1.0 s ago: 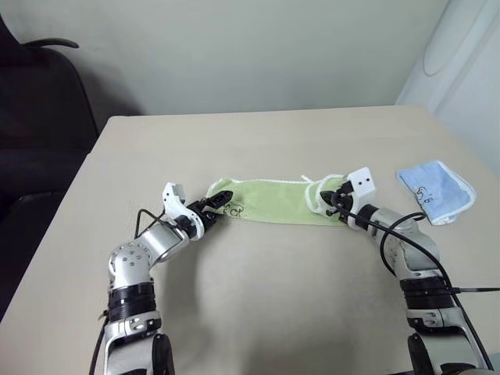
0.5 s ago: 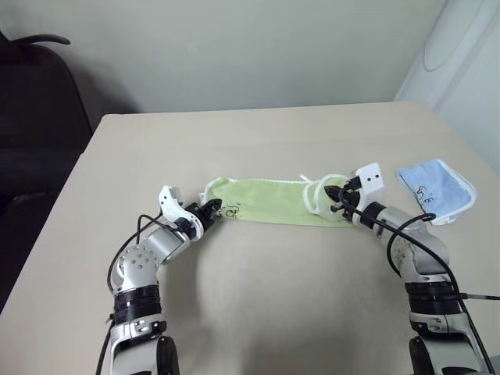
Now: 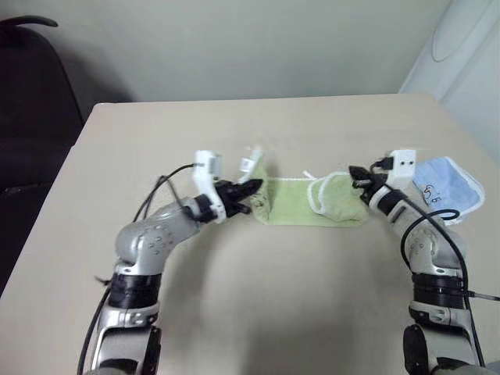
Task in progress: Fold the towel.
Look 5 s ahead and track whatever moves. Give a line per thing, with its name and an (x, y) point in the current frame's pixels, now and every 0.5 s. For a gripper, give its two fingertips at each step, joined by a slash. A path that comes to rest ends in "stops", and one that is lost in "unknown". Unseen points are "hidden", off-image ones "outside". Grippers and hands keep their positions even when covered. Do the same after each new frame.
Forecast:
green towel with white trim: (306, 197) (334, 197) (337, 197) (338, 198) (338, 198) (337, 198) (335, 198) (338, 199) (346, 200) (350, 200) (325, 189)
left gripper: (262, 181)/(259, 187) (362, 188)/(359, 186) (370, 200)/(358, 187) (344, 179)/(329, 169) (325, 175)/(318, 173) (306, 181)/(300, 182) (280, 181)/(275, 184) (302, 197)/(297, 200) (330, 203)/(324, 206) (331, 206)/(326, 209) (302, 195)/(298, 198)
right gripper: (348, 167)/(352, 173) (383, 170)/(382, 177) (392, 170)/(390, 176) (401, 162)/(399, 169) (366, 173)/(368, 180) (351, 185)/(354, 191) (353, 181)/(357, 187) (355, 171)/(358, 178) (355, 170)/(358, 176) (357, 167)/(360, 173) (361, 160)/(364, 167)

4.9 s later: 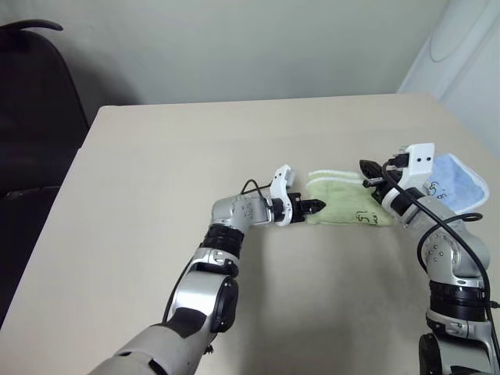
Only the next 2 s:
green towel with white trim: (349, 198) (227, 153) (120, 166) (115, 167) (120, 165)
left gripper: (326, 204)/(322, 207) (205, 157)/(201, 162) (110, 186)/(112, 194) (112, 180)/(104, 187) (112, 166)/(87, 166)
right gripper: (359, 161)/(362, 168) (370, 155)/(372, 162) (362, 154)/(364, 161) (352, 157)/(355, 164) (339, 172)/(342, 178)

